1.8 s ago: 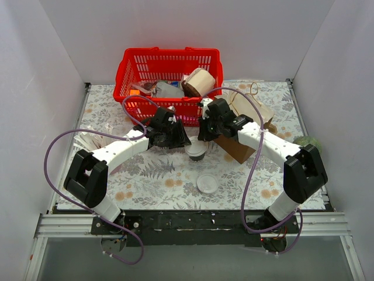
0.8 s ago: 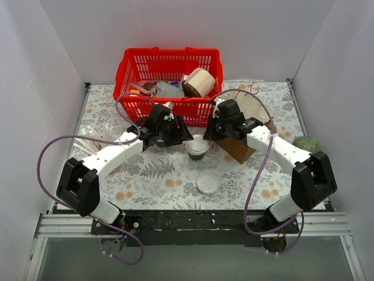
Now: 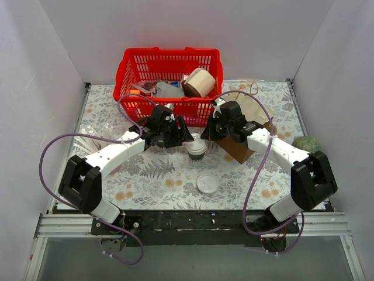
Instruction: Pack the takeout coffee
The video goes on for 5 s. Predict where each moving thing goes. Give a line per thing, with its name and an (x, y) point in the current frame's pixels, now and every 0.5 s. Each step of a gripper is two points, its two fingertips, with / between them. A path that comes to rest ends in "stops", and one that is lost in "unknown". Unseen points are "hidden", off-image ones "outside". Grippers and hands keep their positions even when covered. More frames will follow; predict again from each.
dark coffee cup with white lid: (196, 147) (197, 147) (199, 148) (202, 145) (202, 145) (204, 144) (204, 144) (203, 144) (197, 148) (193, 153) (191, 155)
robot's left gripper: (182, 144)/(193, 139) (182, 146)/(193, 142) (183, 148)/(193, 144) (183, 147)/(195, 142) (187, 147)/(198, 142) (189, 146)/(200, 141) (190, 145)/(201, 141) (191, 144)/(200, 141) (187, 147)/(195, 143) (181, 154)/(189, 152) (181, 155)/(187, 152)
robot's right gripper: (202, 136)/(202, 136) (203, 137)/(203, 137) (204, 137)/(204, 137) (206, 134)/(206, 134) (209, 136)/(209, 136) (206, 135)/(213, 134) (207, 139)/(216, 138) (207, 138)/(212, 139) (201, 142)/(207, 142) (193, 152)/(202, 153) (195, 147)/(205, 148)

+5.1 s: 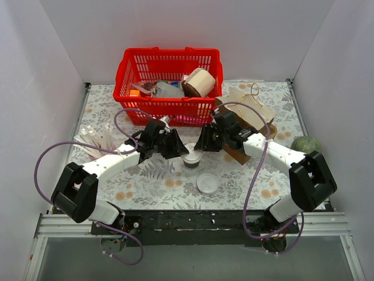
dark coffee cup with white lid: (191, 156) (188, 157) (180, 160) stops
brown paper bag: (242, 126) (242, 126) (236, 128) stops
robot's left gripper: (181, 155)/(187, 152) (178, 156)/(183, 153) (167, 161)/(173, 158) (159, 166)/(176, 157) (160, 147)/(177, 140) (157, 146)/(175, 139) (160, 147)/(177, 141) stops
robot's right gripper: (195, 148)/(201, 149) (193, 151)/(194, 151) (177, 151)/(188, 151) (187, 135)/(200, 132) (196, 117)/(214, 110) (272, 84)/(289, 90) (273, 116)/(283, 120) (272, 127)/(281, 130) (271, 129)/(277, 131) (273, 131)/(273, 131) (274, 130)/(274, 130)

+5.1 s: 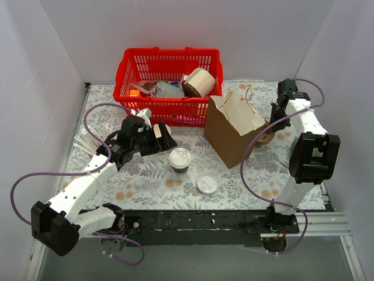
brown paper bag: (234, 129) (234, 129) (234, 129) (234, 129) (234, 129) (234, 129) (233, 131) (233, 138) (235, 147) (241, 149) (239, 149)
pulp cup carrier: (254, 122) (256, 125) (259, 112) (264, 92) (269, 71) (269, 79) (261, 86) (251, 90) (244, 92) (247, 93) (264, 98)
robot's left gripper: (159, 149)/(177, 144) (158, 150)/(176, 145) (158, 150)/(176, 145) (158, 150)/(176, 145) (160, 149)/(177, 144) (197, 126)/(214, 123) (222, 128)/(233, 127) (220, 139)/(224, 139) (206, 149)/(226, 145) (211, 127)/(235, 126) (224, 111)/(246, 117)
robot's right gripper: (276, 130)/(276, 130) (280, 133)/(280, 133) (275, 121)/(275, 121) (290, 106)/(290, 106) (295, 86)/(295, 86) (282, 103)/(282, 103) (293, 104)/(293, 104) (275, 107)/(275, 107) (273, 106)/(273, 106) (274, 111)/(274, 111) (294, 116)/(294, 116)

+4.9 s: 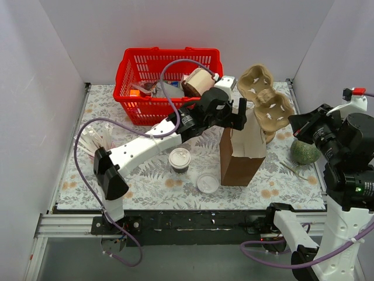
white plastic lid: (207, 183) (194, 185) (181, 186) stops
brown paper bag: (241, 149) (227, 148) (213, 147) (212, 149) (211, 151) (210, 153) (210, 153) (210, 153) (210, 153) stops
pulp cup carrier: (265, 98) (253, 99) (241, 100) (239, 110) (236, 121) (233, 133) (231, 133) (228, 132) (225, 132) (220, 134) (217, 134)
robot's left gripper: (222, 113)/(245, 118) (219, 120)/(223, 120) (200, 119)/(201, 119) (193, 129)/(197, 128) (180, 128)/(199, 123) (175, 128)/(192, 122) (184, 126)/(201, 122) (189, 127)/(207, 125) (189, 133)/(201, 131) (193, 129)/(195, 129) (192, 128)/(193, 128)
robot's right gripper: (291, 115)/(291, 115) (284, 113)/(284, 113) (271, 107)/(271, 107) (269, 120)/(269, 120) (271, 129)/(271, 129) (263, 133)/(263, 133) (266, 133)/(266, 133) (256, 132)/(256, 132) (249, 137)/(249, 137) (248, 138)/(248, 138) (244, 134)/(260, 133)

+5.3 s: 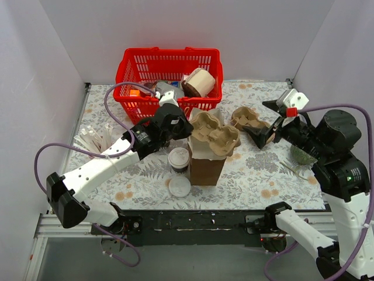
dark coffee cup with white lid: (179, 160) (176, 159) (176, 159) (176, 159) (175, 158) (173, 157) stops
pulp cup carrier: (214, 133) (216, 137) (219, 139) (220, 139) (220, 139) (222, 137) (221, 133) (214, 129) (206, 125) (204, 131) (208, 131)
robot's left gripper: (191, 127)/(192, 126) (195, 125)/(196, 124) (198, 124)/(199, 124) (201, 124)/(202, 124) (201, 123)/(203, 123) (199, 121)/(207, 123) (188, 118)/(205, 120) (181, 128)/(196, 127) (185, 131)/(192, 131) (186, 133)/(189, 133) (189, 135)/(191, 135)
robot's right gripper: (242, 123)/(260, 102) (225, 124)/(229, 99) (216, 146)/(211, 123) (220, 148)/(216, 127) (218, 148)/(215, 132) (217, 142)/(216, 136) (217, 130)/(217, 125) (211, 120)/(214, 116) (203, 111)/(206, 108) (204, 123)/(207, 121) (209, 119)/(212, 117)

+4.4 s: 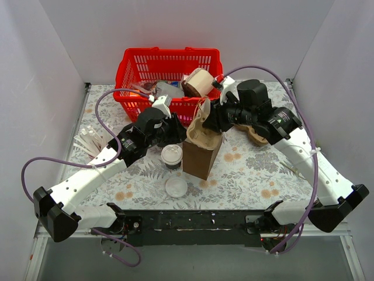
brown paper bag: (202, 146) (204, 147) (207, 148) (208, 148) (209, 149) (211, 152) (212, 154) (214, 156) (220, 159) stops
pulp cup carrier: (204, 131) (207, 131) (210, 142) (210, 145) (211, 149) (212, 153) (213, 157) (214, 160) (220, 163) stops
robot's left gripper: (186, 133)/(189, 133) (189, 135)/(191, 135) (191, 136)/(193, 136) (194, 136)/(195, 136) (196, 136)/(197, 136) stops
robot's right gripper: (204, 124)/(206, 121) (208, 119)/(211, 117) (213, 133)/(216, 130) (211, 137)/(214, 134) (208, 143)/(216, 136) (207, 139)/(218, 131) (210, 162)/(214, 159) (209, 163)/(214, 159) (208, 163)/(214, 156) (213, 146)/(226, 137) (211, 159)/(213, 157)

